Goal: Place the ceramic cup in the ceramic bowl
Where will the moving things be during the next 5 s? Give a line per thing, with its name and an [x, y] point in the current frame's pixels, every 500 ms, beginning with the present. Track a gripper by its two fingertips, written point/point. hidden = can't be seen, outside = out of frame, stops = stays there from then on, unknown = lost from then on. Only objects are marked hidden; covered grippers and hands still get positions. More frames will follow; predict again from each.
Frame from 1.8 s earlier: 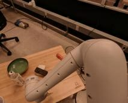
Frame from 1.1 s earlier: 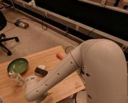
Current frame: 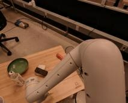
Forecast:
robot's right gripper: outside/[51, 92] [36, 102]/[49, 89] [31, 100]/[44, 86] [26, 98]/[39, 84] [29, 97]/[39, 87] [29, 98]/[38, 87] [20, 100]/[34, 84] [6, 102]/[23, 84] [6, 102]/[23, 84] [9, 100]/[22, 86] [12, 98]/[20, 89]

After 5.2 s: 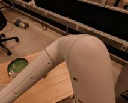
robot's right gripper: [9, 100]/[22, 87] [7, 102]/[23, 85] [8, 102]/[23, 86] [11, 99]/[20, 90] [10, 99]/[19, 90] [5, 98]/[22, 82] outside/[17, 76] outside/[12, 78] outside/[12, 83] outside/[12, 87] outside/[14, 89]

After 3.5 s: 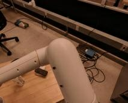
white ceramic cup: [1, 101] [1, 101] [1, 101] [1, 101] [1, 101] [1, 101] [1, 101] [1, 101] [1, 101] [1, 101] [4, 101]
robot's right gripper: outside/[12, 78] outside/[12, 83] outside/[12, 87] outside/[14, 89] outside/[14, 91] outside/[15, 91] [2, 100]/[16, 90] outside/[16, 89] outside/[14, 90] outside/[14, 94] [7, 99]/[8, 98]

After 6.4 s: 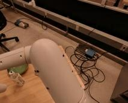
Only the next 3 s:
white ceramic cup: [2, 88] [2, 79] [2, 72] [5, 67] [9, 63] [10, 62] [10, 61]
robot's right gripper: outside outside outside/[0, 67] [4, 62]/[5, 61] [13, 59]/[14, 59] [14, 58]/[15, 57] [14, 57]/[15, 56]

